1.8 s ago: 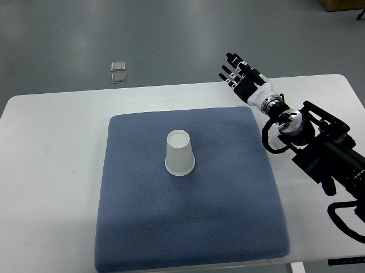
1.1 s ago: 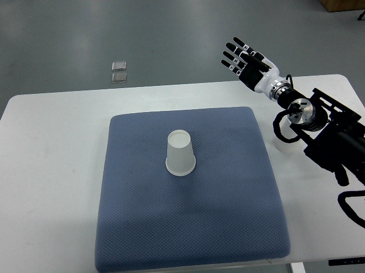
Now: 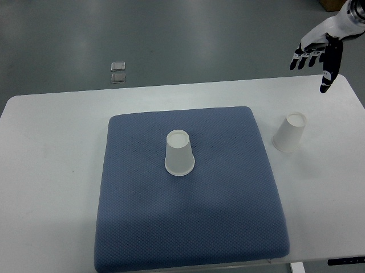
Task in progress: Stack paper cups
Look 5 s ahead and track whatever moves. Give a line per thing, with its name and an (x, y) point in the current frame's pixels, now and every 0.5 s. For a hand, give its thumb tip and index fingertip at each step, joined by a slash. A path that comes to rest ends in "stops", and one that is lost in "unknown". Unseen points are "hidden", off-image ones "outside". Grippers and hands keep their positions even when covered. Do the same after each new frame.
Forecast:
white paper cup: (290, 133) (290, 133) (290, 133) (290, 133) (290, 133) (290, 133) (290, 133) (289, 133) (291, 117) (295, 89) (290, 64)
black and white robot hand: (322, 92)/(291, 69) (332, 80)/(294, 56) (323, 101)/(295, 77) (312, 122)/(293, 97) (305, 133)/(287, 108) (303, 137)/(286, 113) (301, 139)/(285, 116) (299, 137)/(286, 116) (302, 120)/(289, 100) (307, 91)/(292, 70) (305, 65)/(285, 43)

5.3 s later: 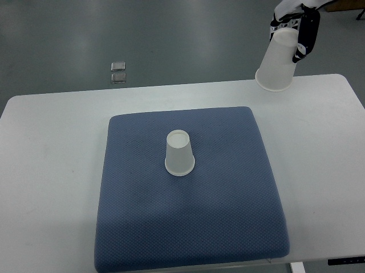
white paper cup: (278, 61) (205, 90) (184, 99) (181, 110) (180, 115) (179, 120) (180, 125) (182, 128) (181, 136) (180, 151) (180, 151)
black and white robot hand: (294, 61)/(271, 40) (219, 89)/(193, 65) (198, 99)/(174, 76) (194, 109)/(172, 86) (193, 115)/(172, 92) (193, 120)/(172, 97) (195, 125)/(174, 103) (196, 129)/(176, 109) (197, 132)/(177, 114) (196, 129)/(174, 107) (190, 79)/(182, 50)

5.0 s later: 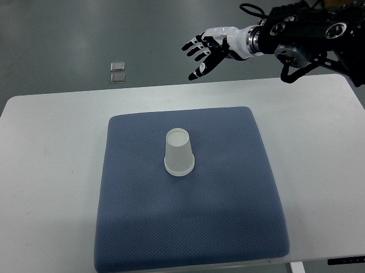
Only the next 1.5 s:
black and white robot hand: (190, 79)/(182, 49) (232, 30)/(234, 13) (264, 43)/(257, 30) (263, 50)/(253, 39)

